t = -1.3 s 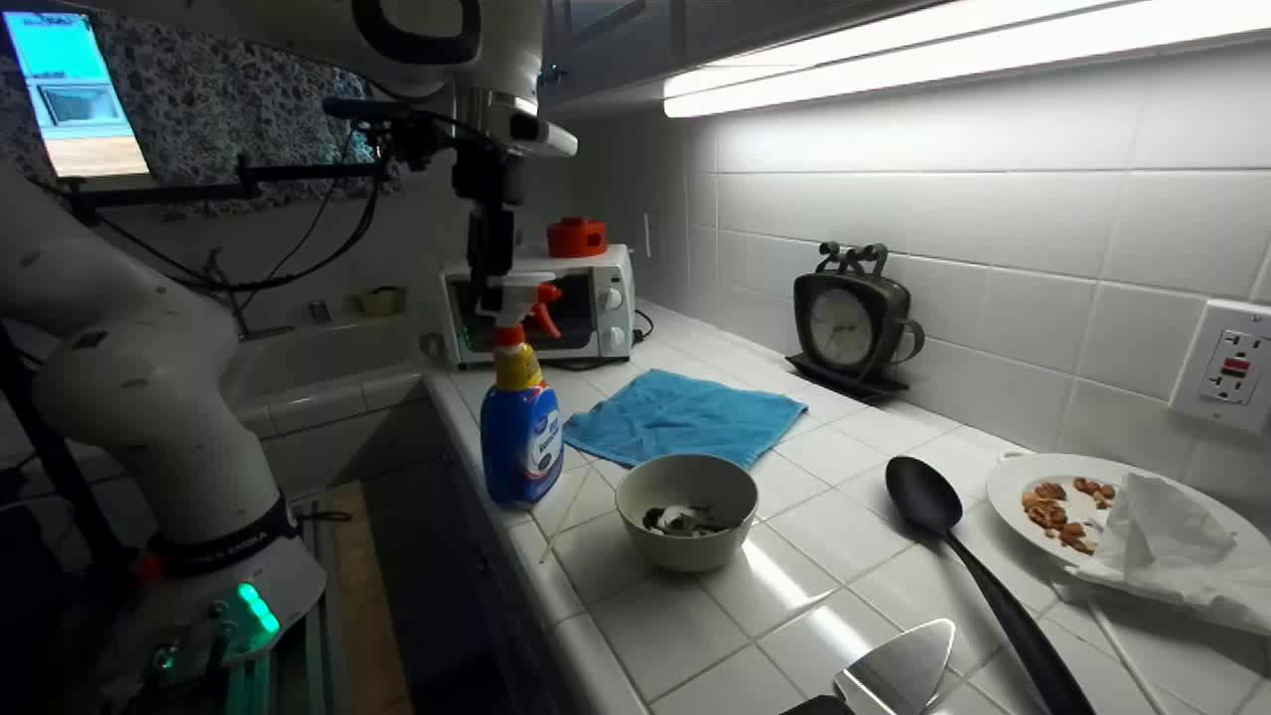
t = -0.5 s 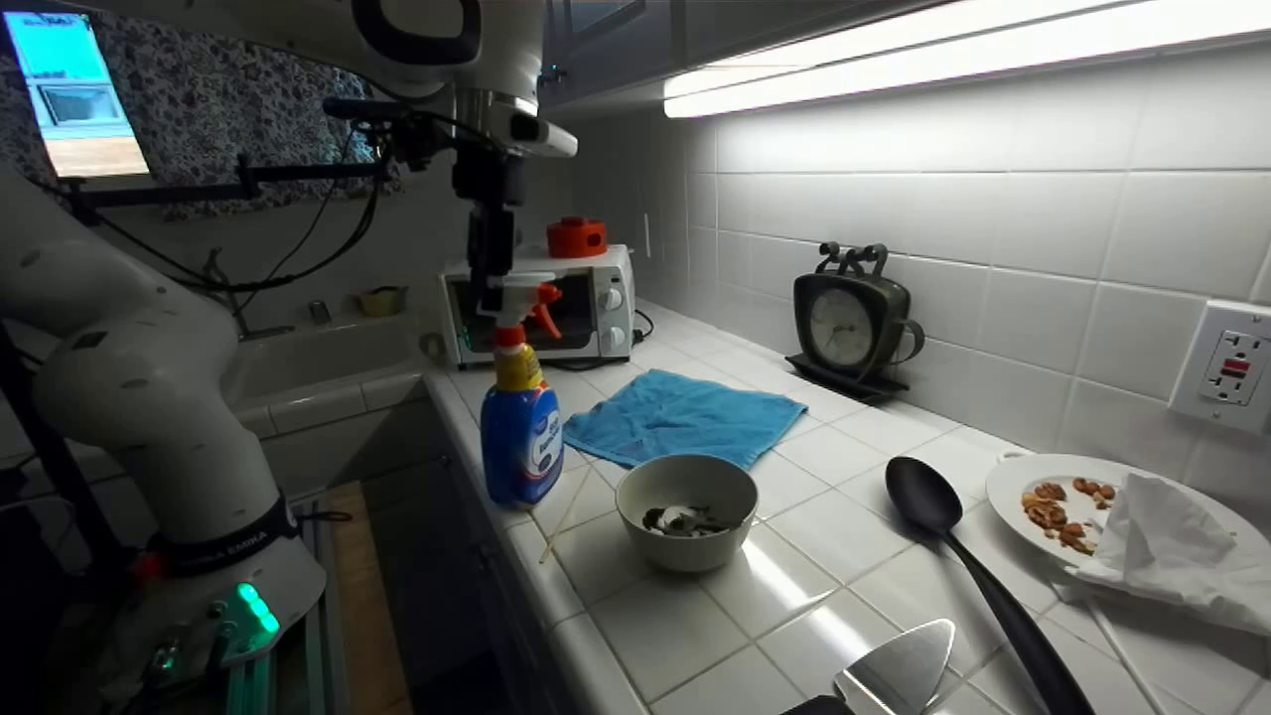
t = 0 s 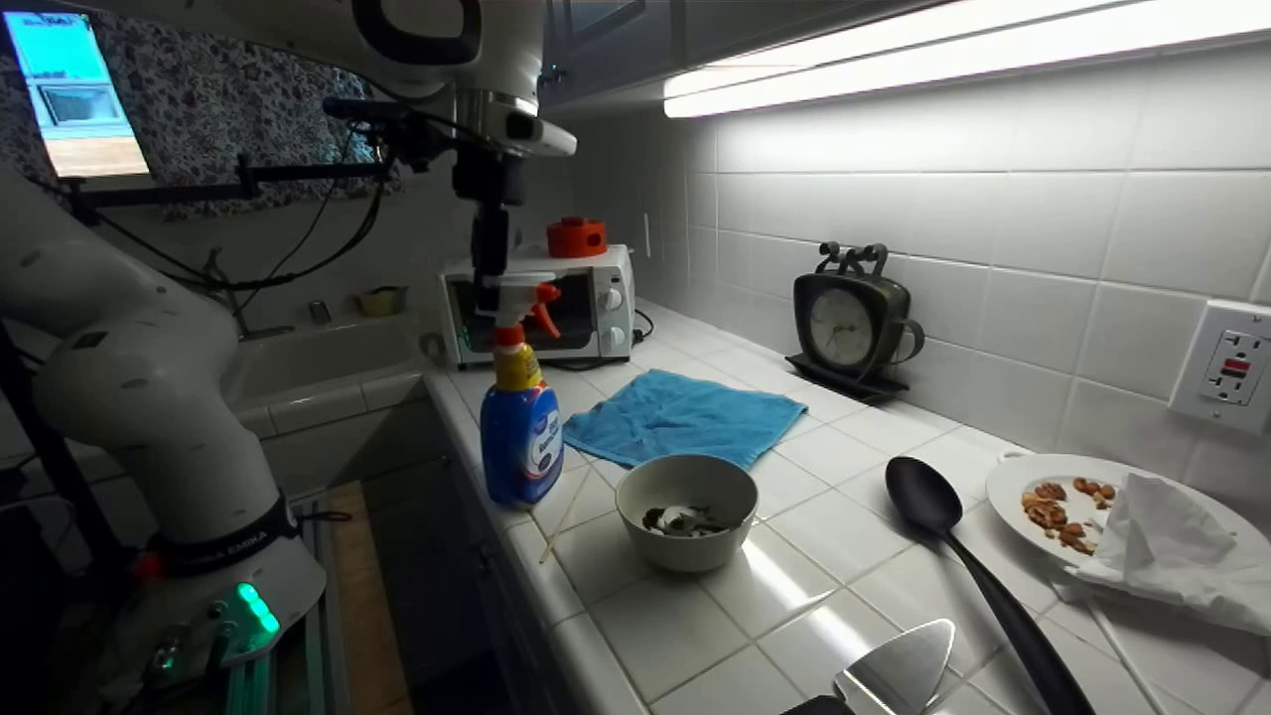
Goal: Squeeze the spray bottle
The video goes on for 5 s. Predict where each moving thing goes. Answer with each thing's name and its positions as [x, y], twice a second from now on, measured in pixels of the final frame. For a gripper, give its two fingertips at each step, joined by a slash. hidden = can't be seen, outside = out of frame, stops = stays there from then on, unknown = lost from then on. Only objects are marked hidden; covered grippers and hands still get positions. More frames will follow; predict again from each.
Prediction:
blue spray bottle: [520, 411] [523, 410] [526, 408] [527, 408] [514, 415] [531, 420] [548, 423] stops
gripper: [488, 309]/[484, 302] [497, 305]/[497, 302] [512, 320]/[516, 316] [519, 328]/[523, 325] [504, 334]/[513, 329] [497, 319]/[510, 315] [529, 273]/[542, 268] [522, 263]/[545, 256] [504, 268]/[526, 270] [535, 305]/[548, 302] [534, 320]/[543, 316]

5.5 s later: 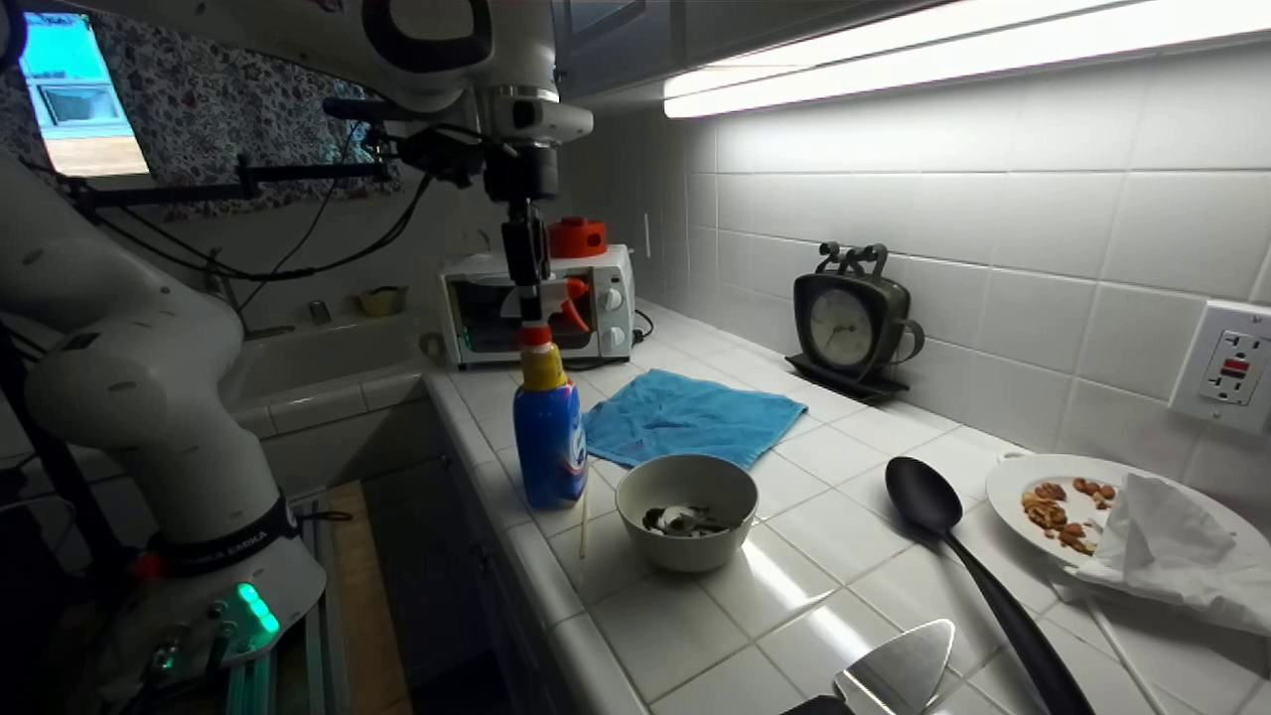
blue spray bottle: [548, 413] [552, 391] [566, 373] [585, 368] [576, 377] stops
gripper: [534, 319]/[540, 317] [536, 302]/[544, 299] [555, 289]/[564, 286] [572, 286]/[583, 284] [567, 273]/[584, 273] [559, 238]/[592, 242] [565, 242]/[599, 244] [587, 241]/[610, 240] [586, 258]/[605, 243] [571, 274]/[601, 248] [539, 281]/[585, 250]

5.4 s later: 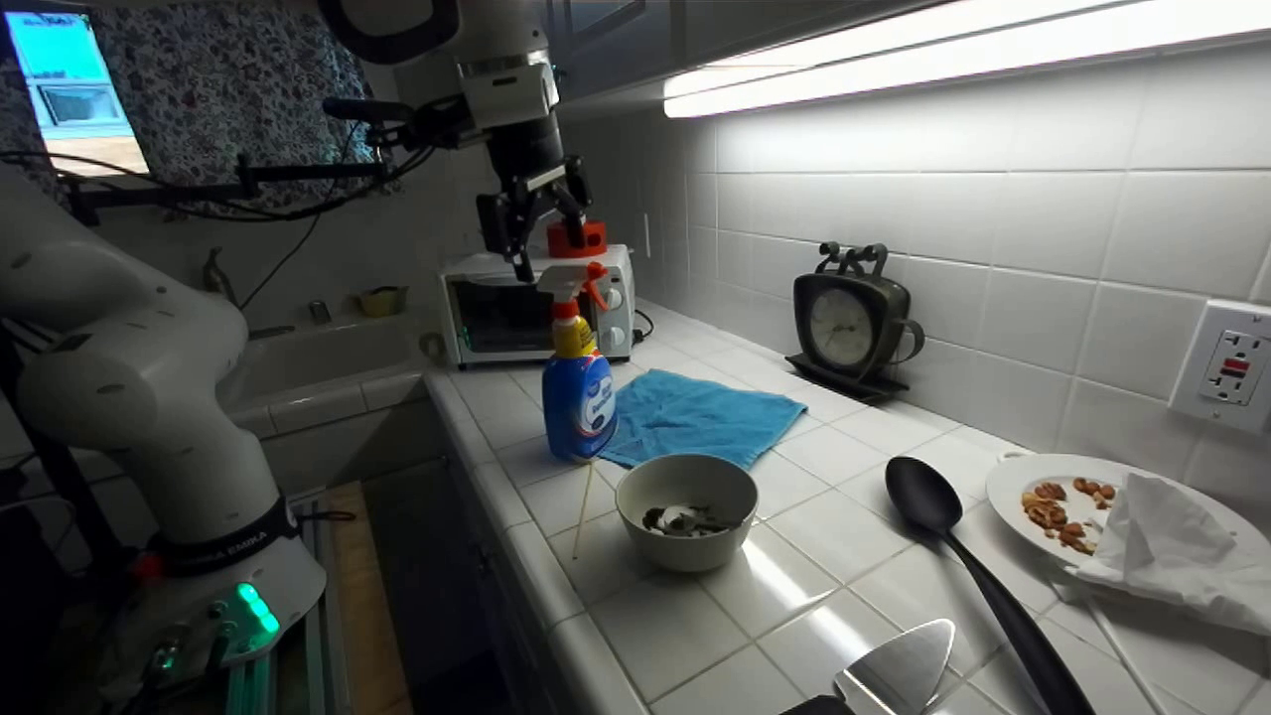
gripper: [528, 281]/[577, 250] [543, 278]/[595, 245] [547, 286]/[605, 250] [550, 299]/[611, 262] [559, 313]/[618, 274] [553, 313]/[612, 279] [550, 317]/[610, 287] [546, 323]/[608, 296] [549, 313]/[608, 288] [540, 313]/[600, 292] [540, 316]/[600, 296]

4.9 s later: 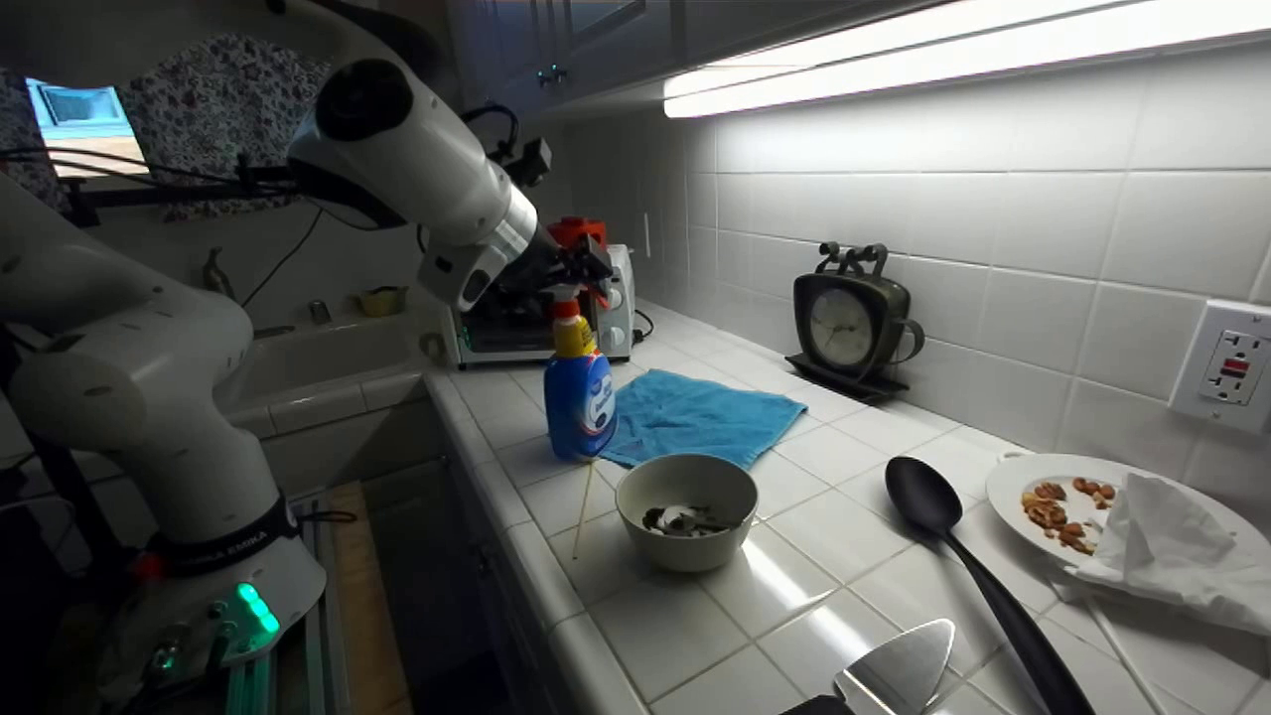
gripper: [540, 315]/[600, 295] [542, 325]/[603, 306] [546, 333]/[606, 311] [549, 327]/[608, 305] [554, 323]/[602, 305] [554, 323]/[599, 307] [560, 319]/[595, 307] [551, 322]/[604, 304] [544, 329]/[606, 307] [536, 348]/[601, 321] [522, 342]/[590, 308]

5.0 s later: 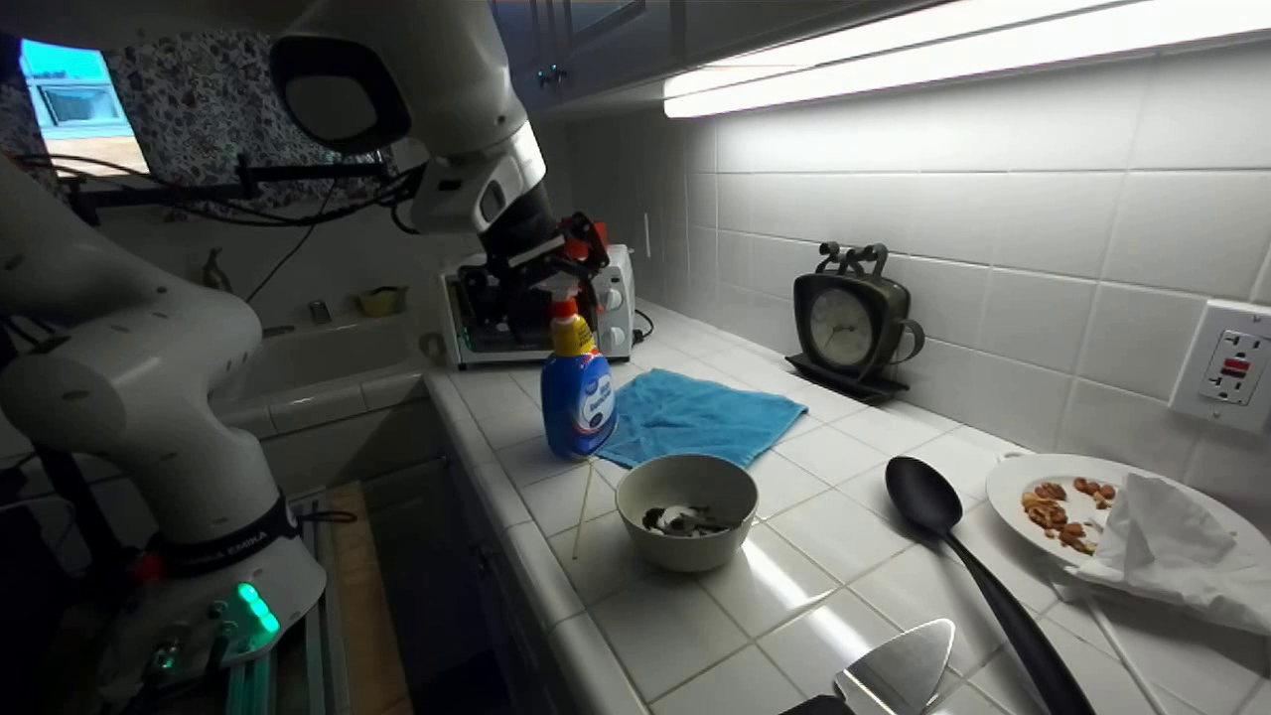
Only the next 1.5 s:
gripper: [522, 342]/[590, 308] [501, 321]/[561, 284] [498, 293]/[542, 260] [535, 268]/[547, 241]

